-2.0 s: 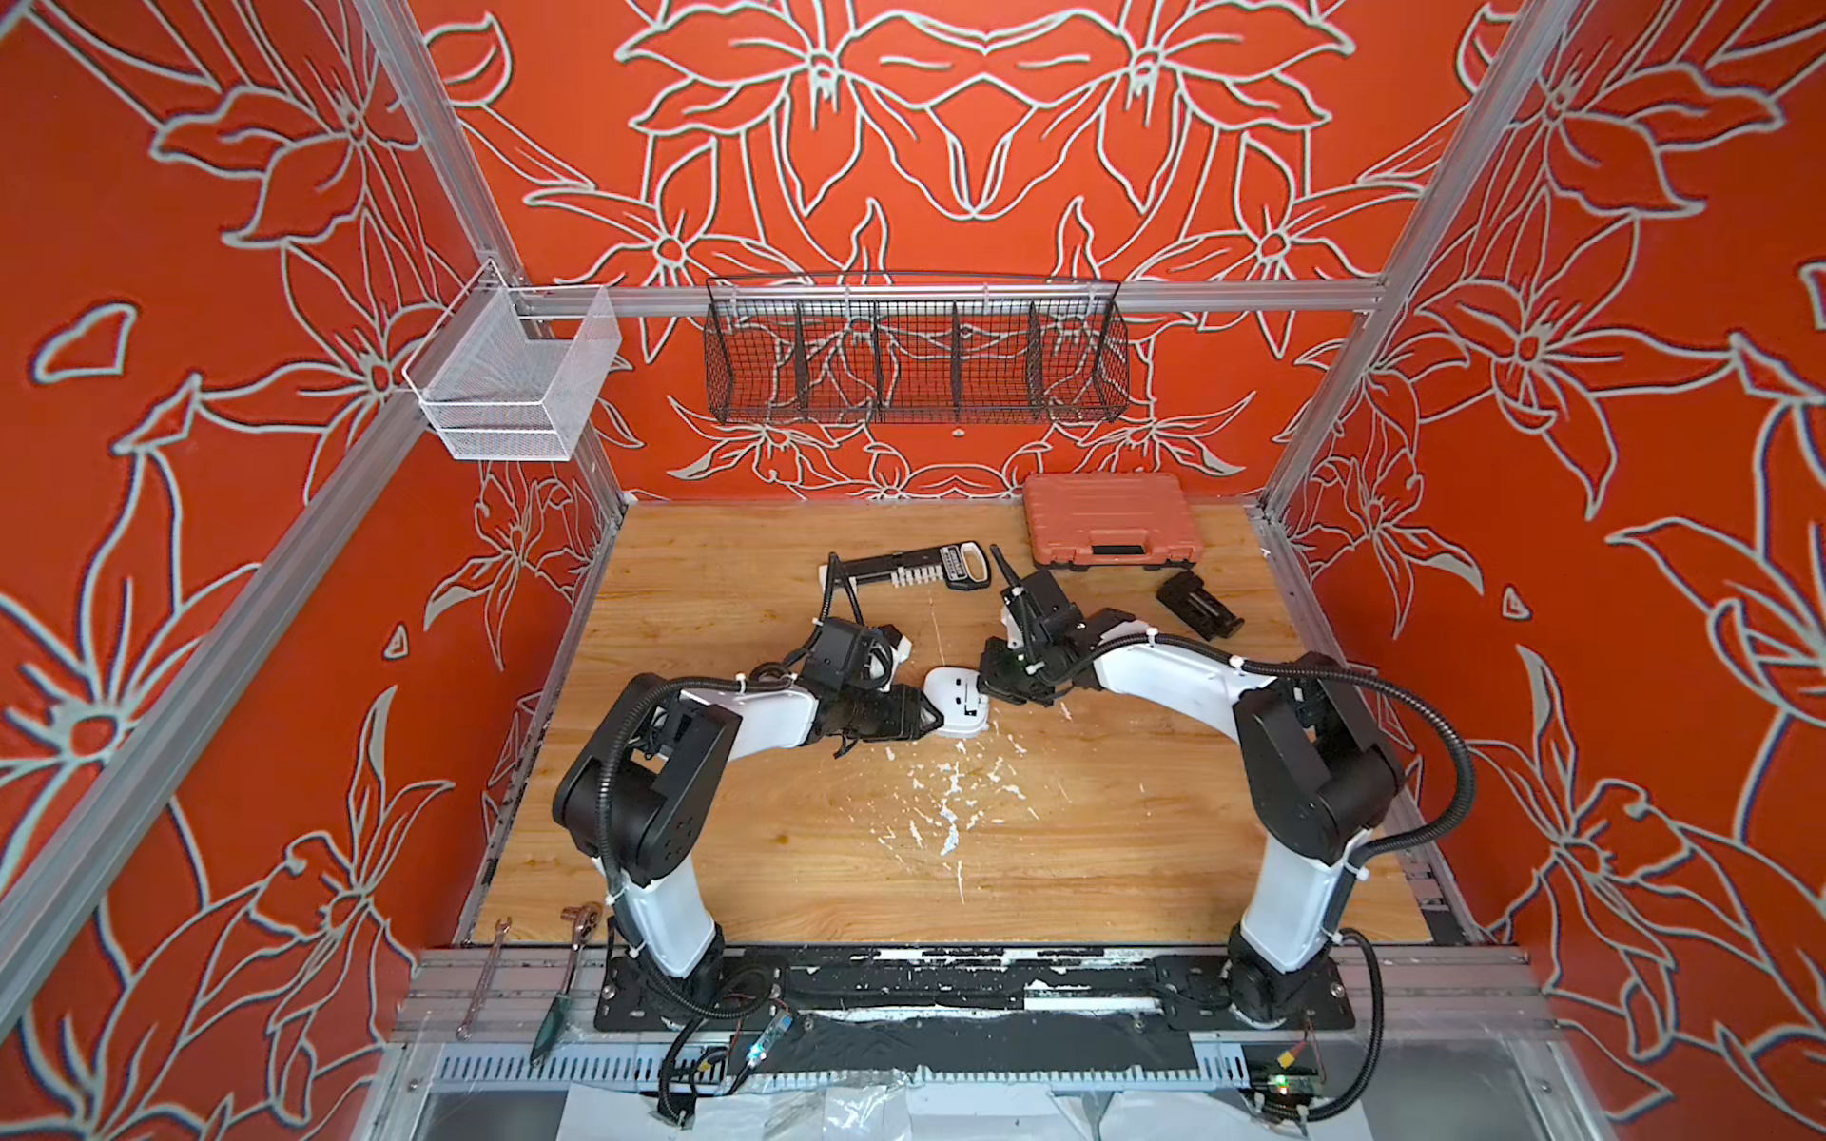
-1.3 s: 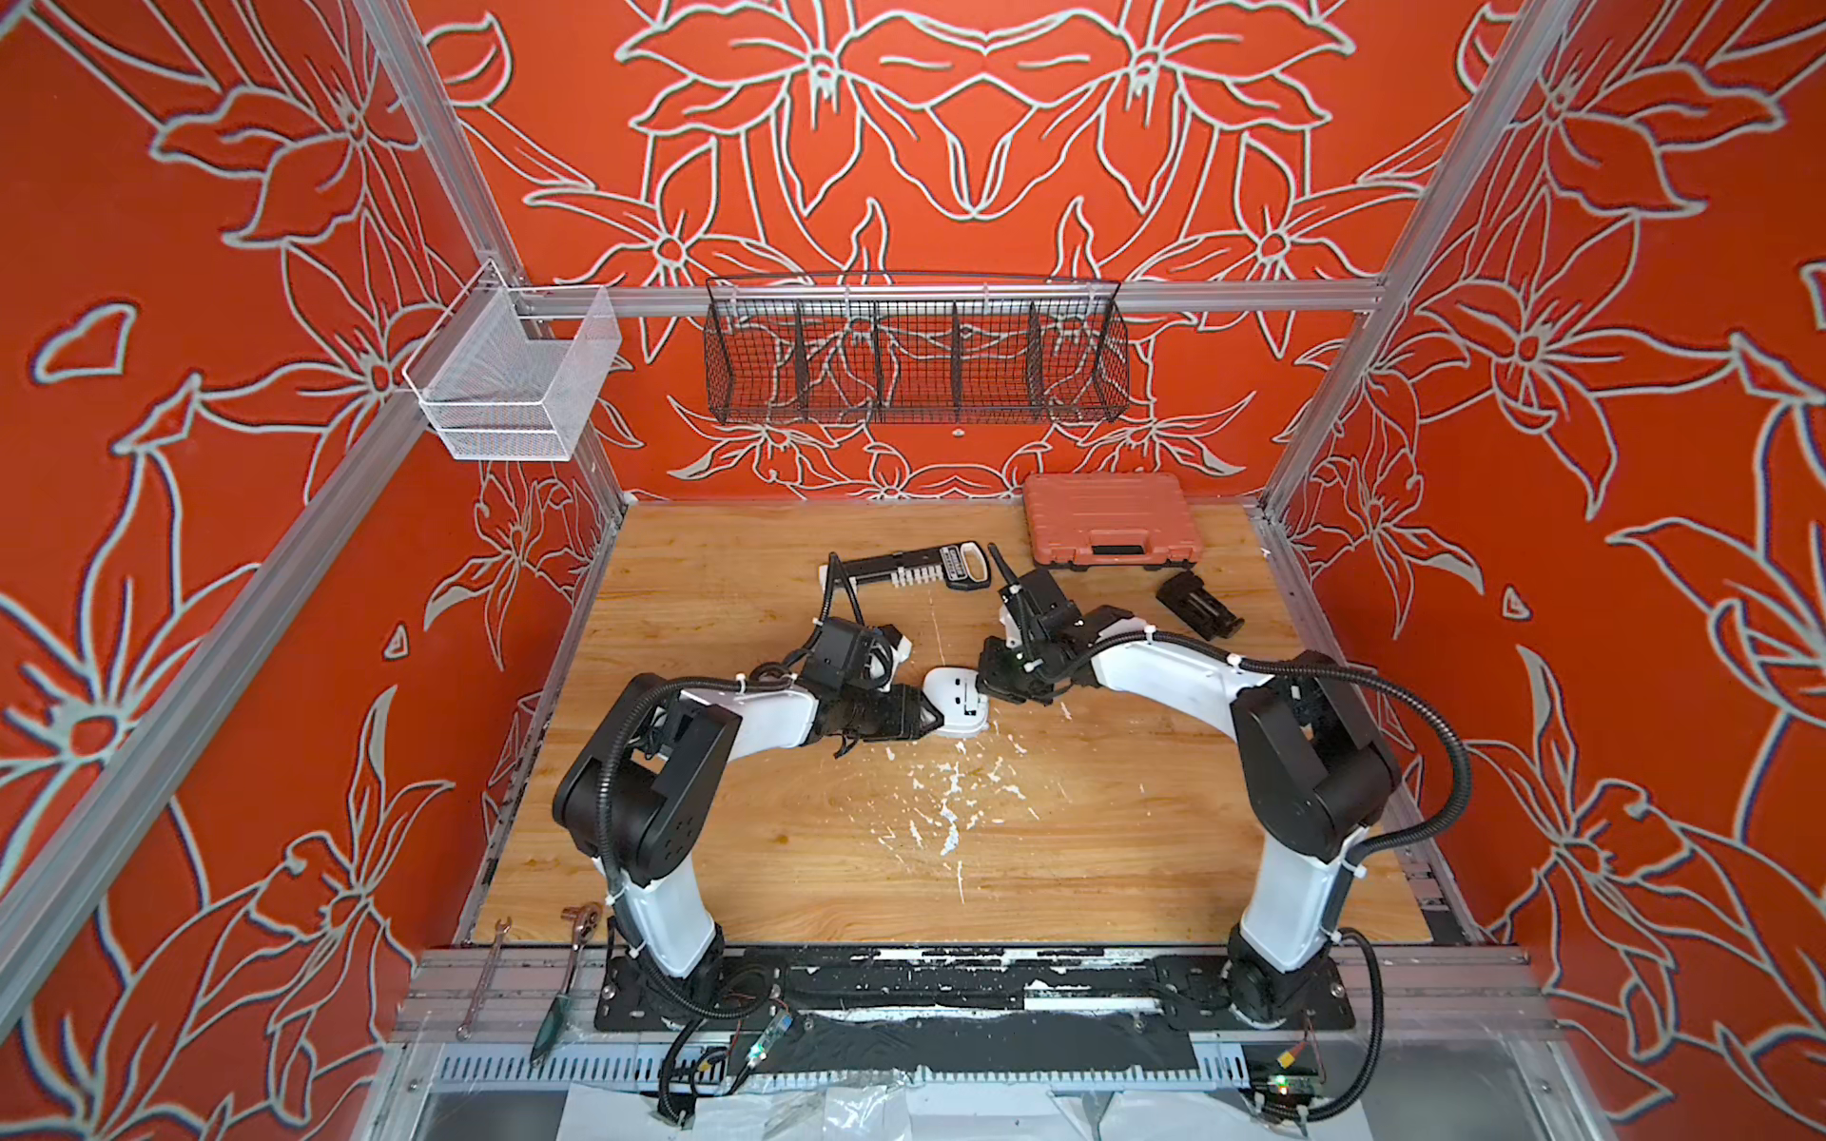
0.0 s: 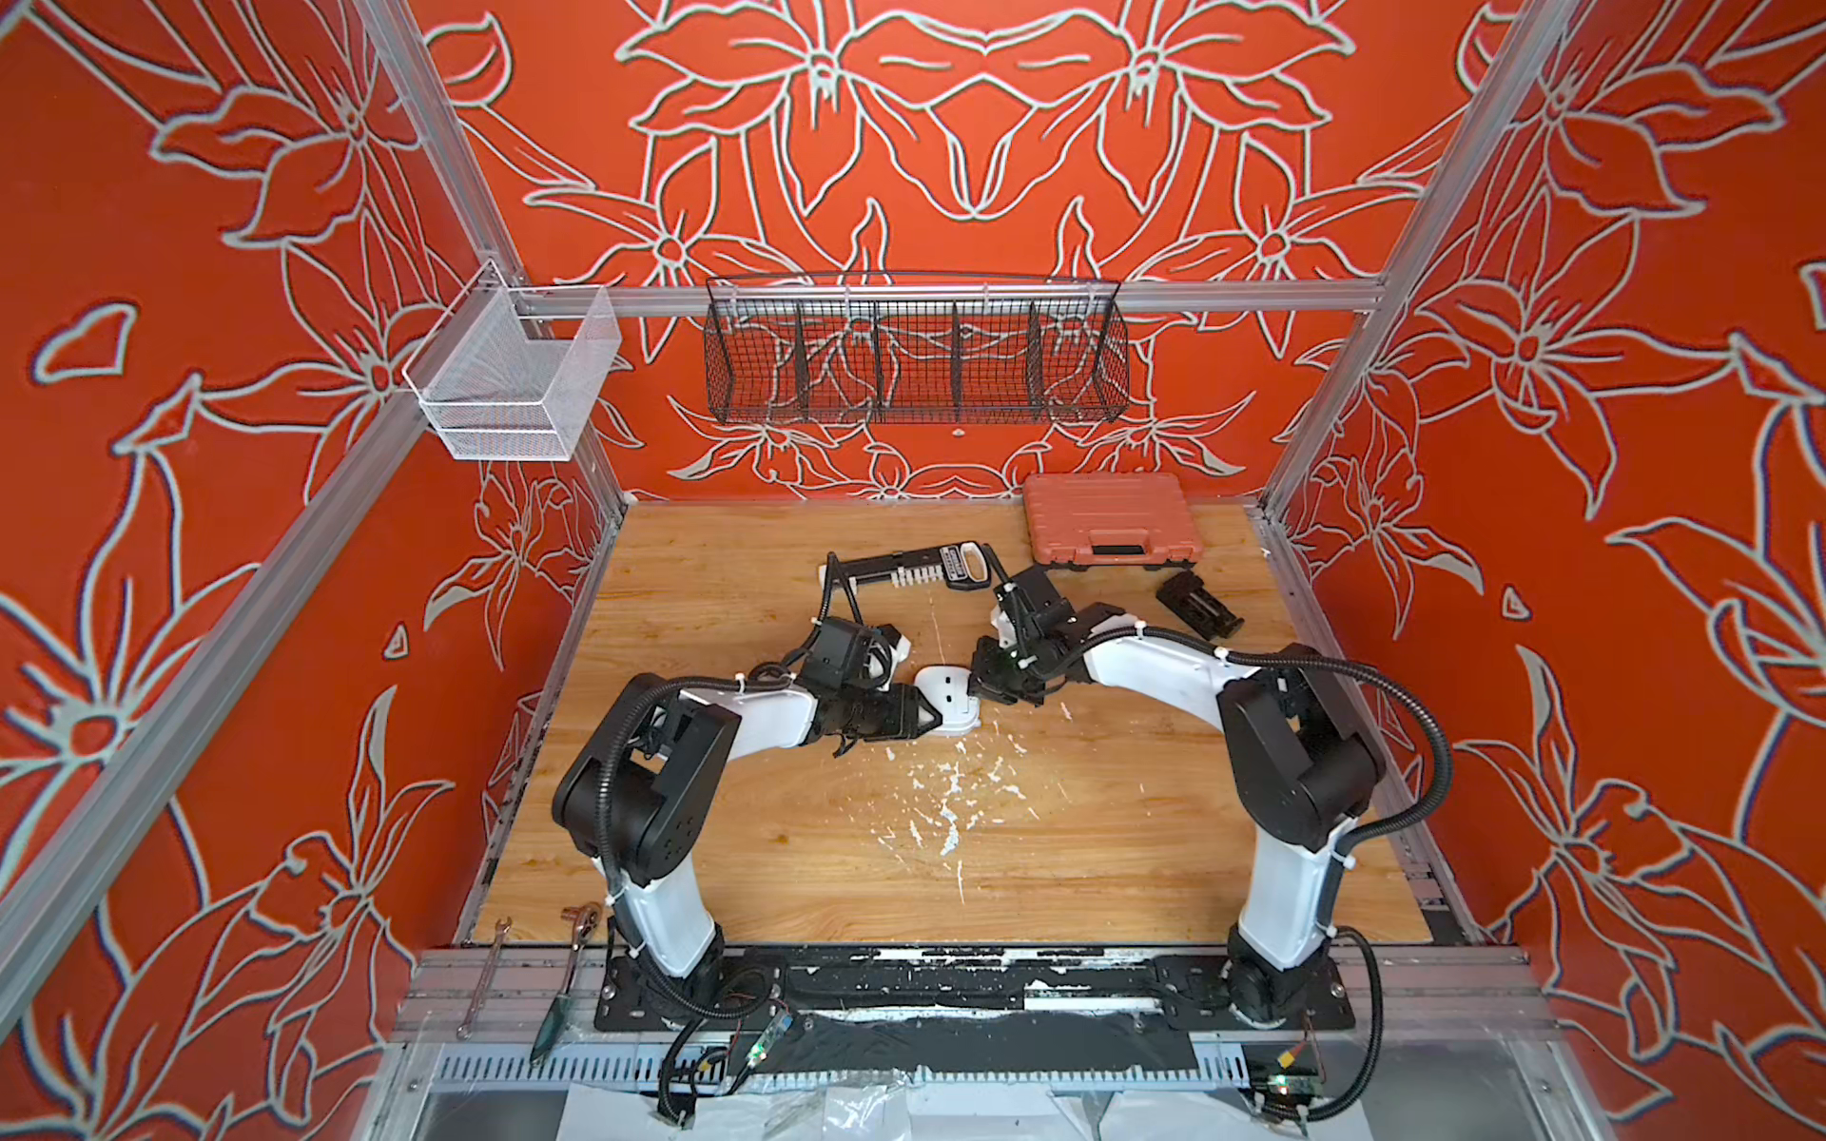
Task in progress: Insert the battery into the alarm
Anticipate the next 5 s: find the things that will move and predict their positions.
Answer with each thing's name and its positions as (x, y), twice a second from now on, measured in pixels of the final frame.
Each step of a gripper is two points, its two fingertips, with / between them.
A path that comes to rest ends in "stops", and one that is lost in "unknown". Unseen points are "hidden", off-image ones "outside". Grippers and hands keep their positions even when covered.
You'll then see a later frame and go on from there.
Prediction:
left gripper: (939, 725)/(941, 710) (939, 725)/(941, 711) (939, 725)/(941, 713) (941, 725)/(941, 713) (941, 725)/(941, 713) (941, 725)/(944, 713) (938, 723)/(941, 709) (924, 708)/(928, 694) (905, 686)/(911, 672) (888, 682)/(894, 667) (885, 682)/(890, 670)
right gripper: (967, 690)/(973, 682) (963, 690)/(968, 682) (956, 691)/(962, 682) (958, 693)/(964, 684) (961, 695)/(967, 687) (964, 696)/(969, 687) (961, 696)/(966, 684) (947, 701)/(950, 681) (928, 709)/(926, 679) (913, 713)/(910, 683) (903, 713)/(900, 685)

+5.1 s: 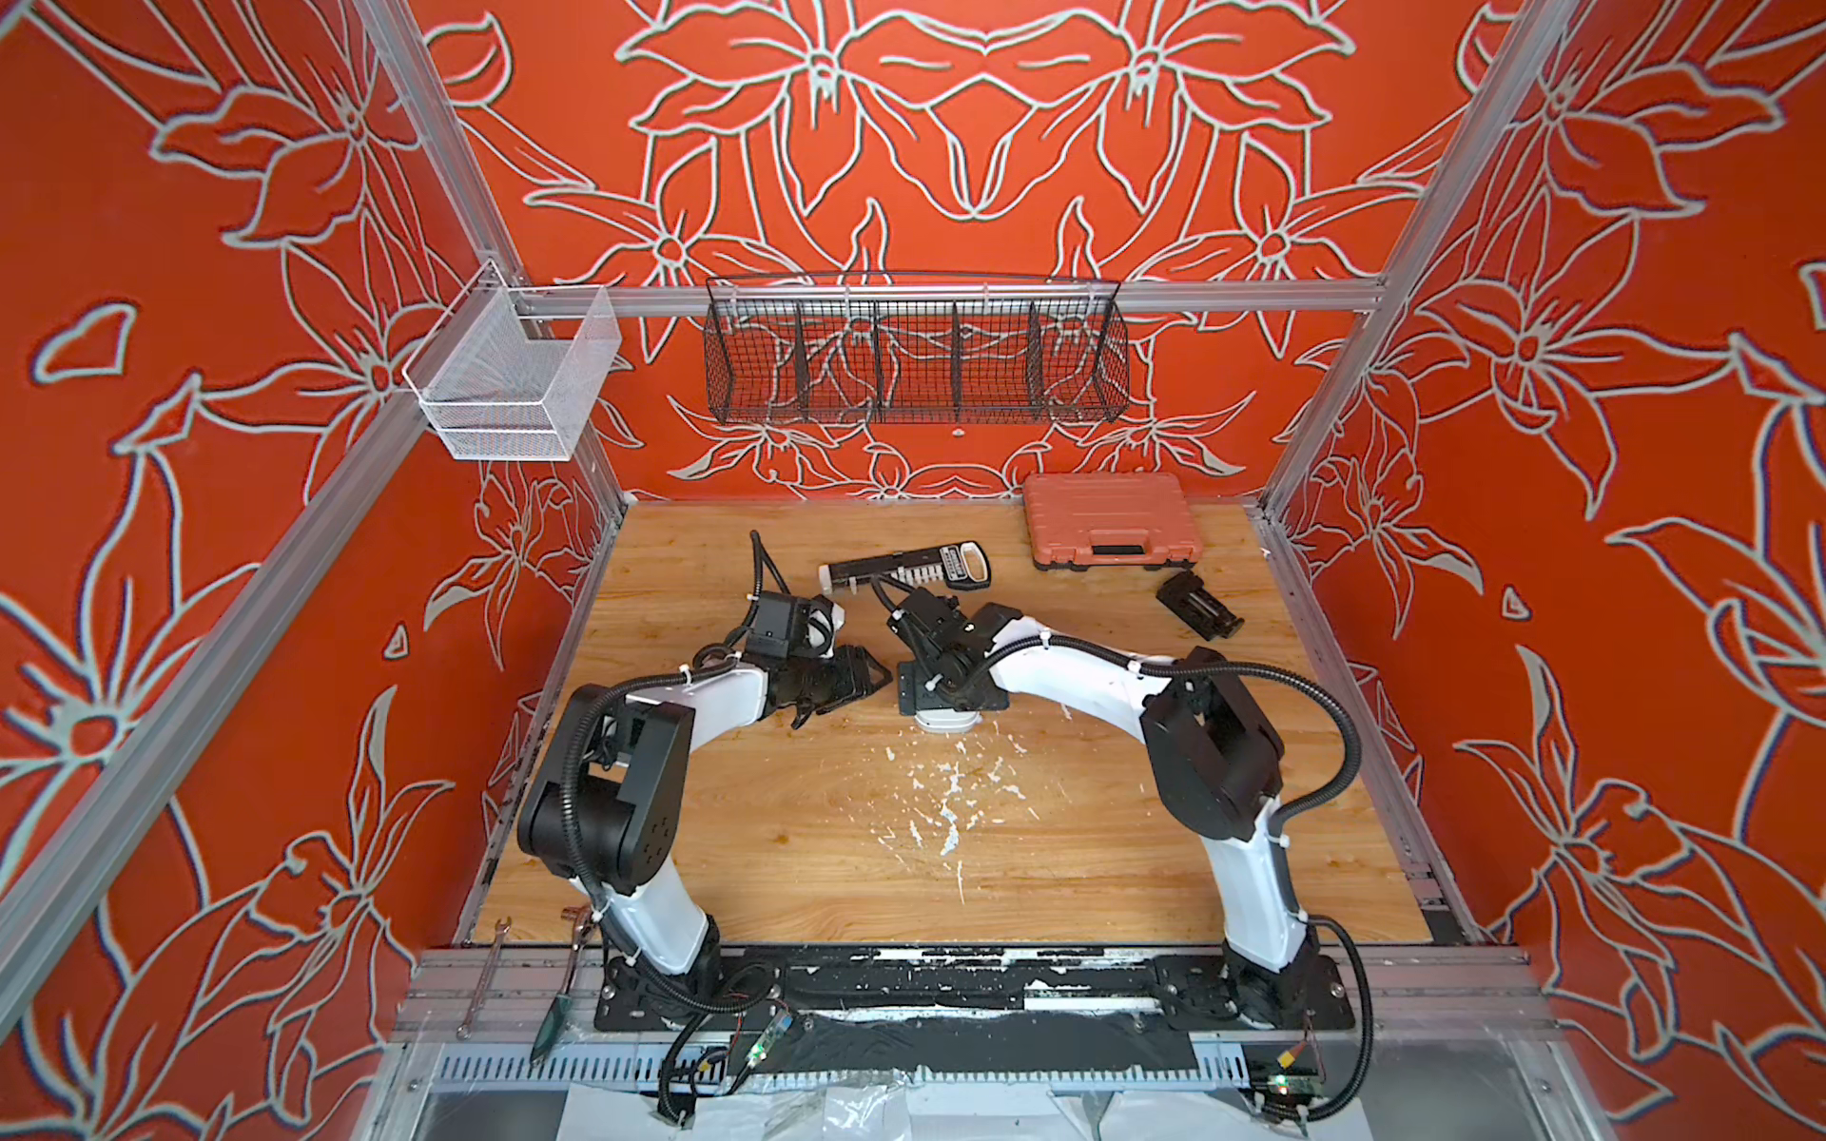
white alarm clock: (947, 696) (944, 699) (940, 699) (925, 694) (914, 695) (906, 696) (902, 696) (897, 696) (898, 701) (892, 711) (886, 716)
left gripper: (885, 682)/(890, 670) (885, 682)/(890, 670) (889, 679)/(895, 668) (876, 690)/(891, 665) (872, 693)/(887, 666) (870, 693)/(884, 667) (867, 692)/(883, 667) (865, 691)/(882, 667) (867, 690)/(886, 670) (860, 706)/(881, 682) (858, 711)/(882, 685)
right gripper: (902, 713)/(899, 685) (899, 716)/(896, 687) (903, 718)/(898, 690) (900, 707)/(892, 683) (893, 705)/(885, 683) (887, 704)/(878, 684) (884, 703)/(876, 683) (882, 702)/(874, 682) (900, 697)/(882, 679) (877, 751)/(882, 699) (864, 764)/(881, 711)

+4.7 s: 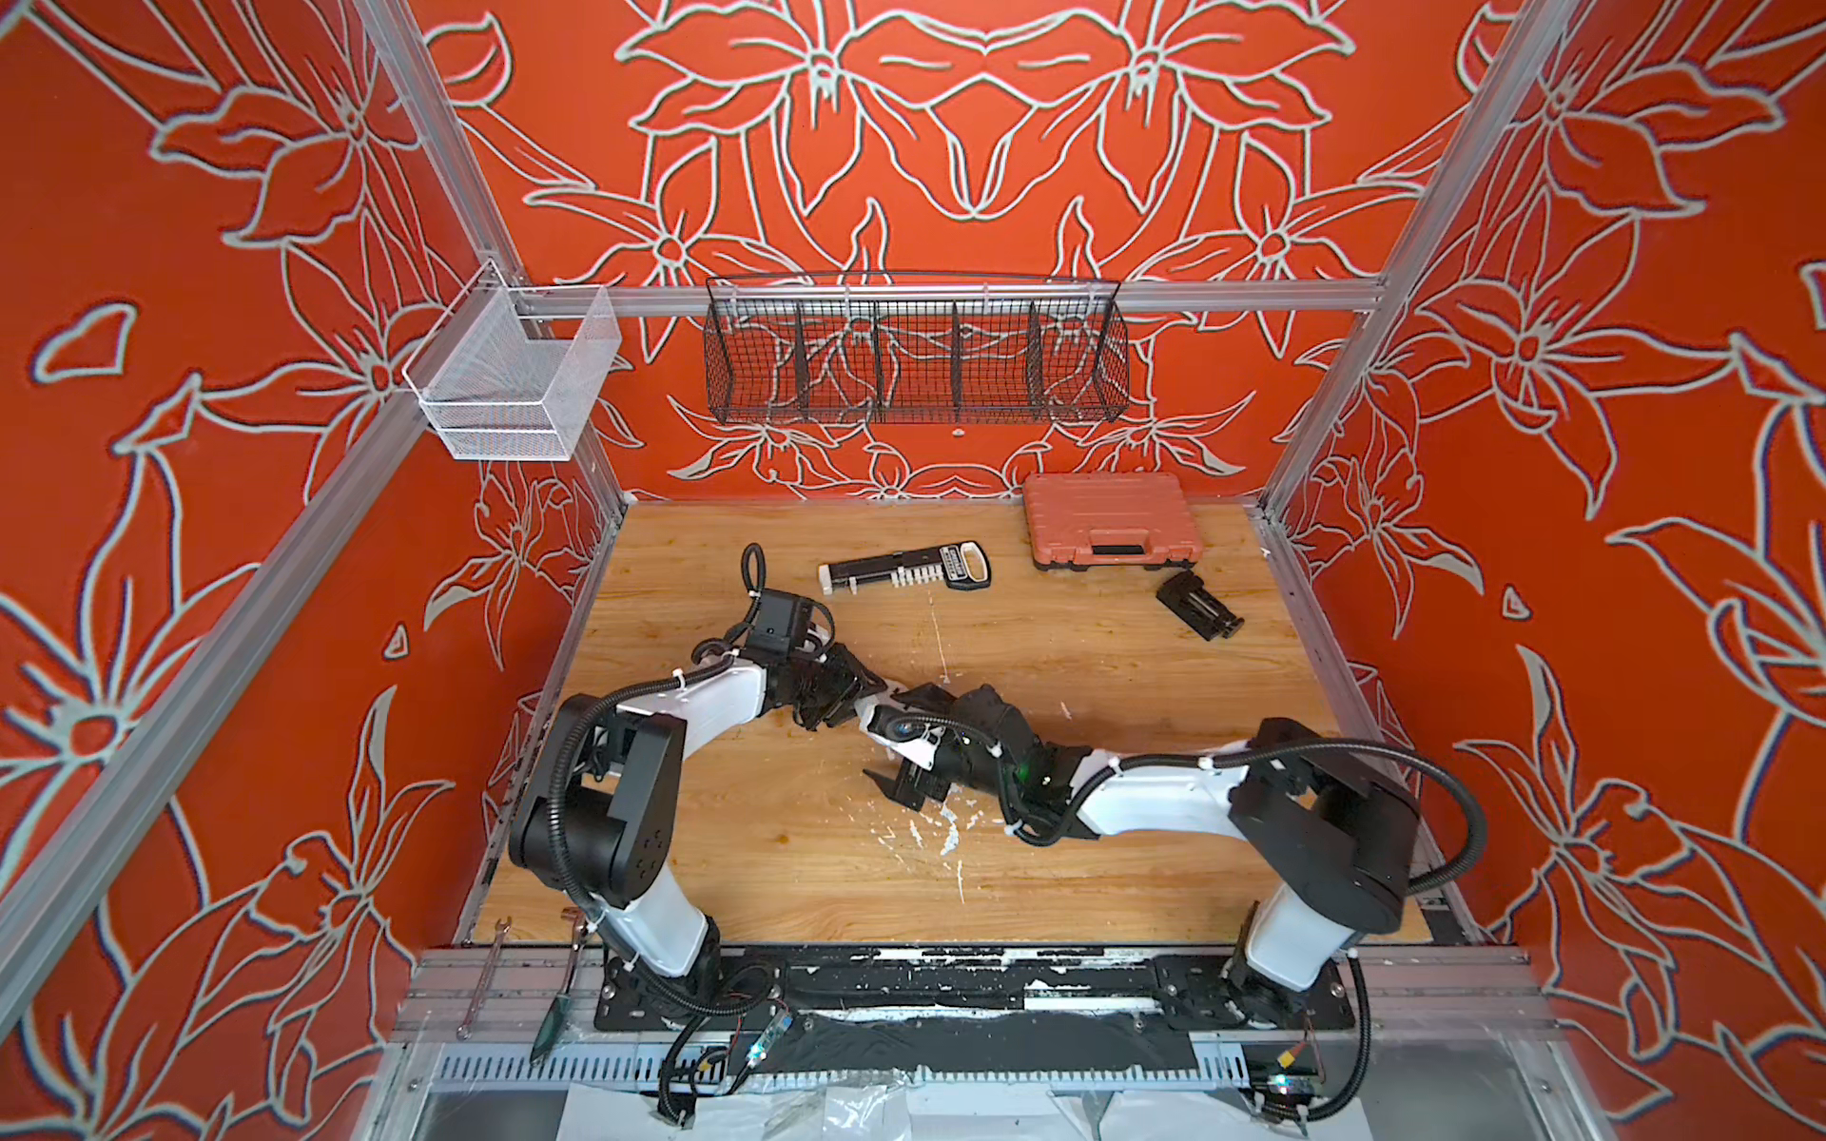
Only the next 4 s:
left gripper: (859, 710)/(885, 685) (857, 712)/(880, 685) (854, 713)/(879, 685) (850, 677)/(867, 657) (841, 670)/(850, 656) (836, 690)/(845, 676) (827, 690)/(832, 671) (777, 726)/(773, 699) (774, 740)/(768, 712)
right gripper: (864, 773)/(876, 713) (864, 759)/(884, 709) (864, 751)/(887, 707) (883, 723)/(903, 685) (891, 699)/(908, 677) (898, 699)/(911, 685) (915, 693)/(901, 675) (1058, 681)/(1051, 652) (1147, 724)/(1149, 693)

